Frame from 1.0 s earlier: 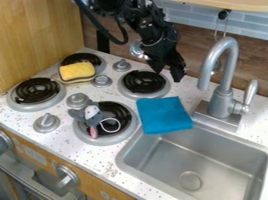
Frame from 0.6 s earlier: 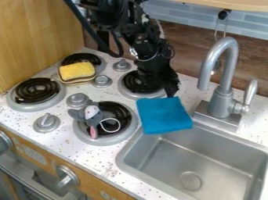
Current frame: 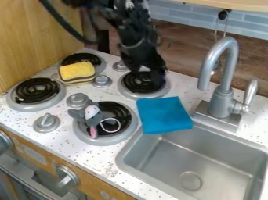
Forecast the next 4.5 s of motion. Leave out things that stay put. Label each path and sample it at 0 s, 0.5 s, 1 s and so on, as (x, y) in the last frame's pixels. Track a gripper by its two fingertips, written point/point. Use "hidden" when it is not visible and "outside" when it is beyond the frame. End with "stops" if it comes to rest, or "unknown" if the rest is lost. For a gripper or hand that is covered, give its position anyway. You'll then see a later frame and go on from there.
gray plush mouse: (91, 117) (91, 117) (91, 117) (91, 117) (91, 117) (91, 116) (91, 112) (100, 104) (116, 100) (129, 96)
black robot gripper: (136, 73)/(158, 86) (86, 64)/(111, 75) (66, 76)/(90, 84) (70, 92)/(91, 101) (74, 108)/(93, 117) (80, 114)/(94, 121) (81, 110)/(93, 116) (91, 102)/(102, 108) (109, 96)/(119, 102) (123, 92)/(133, 97)

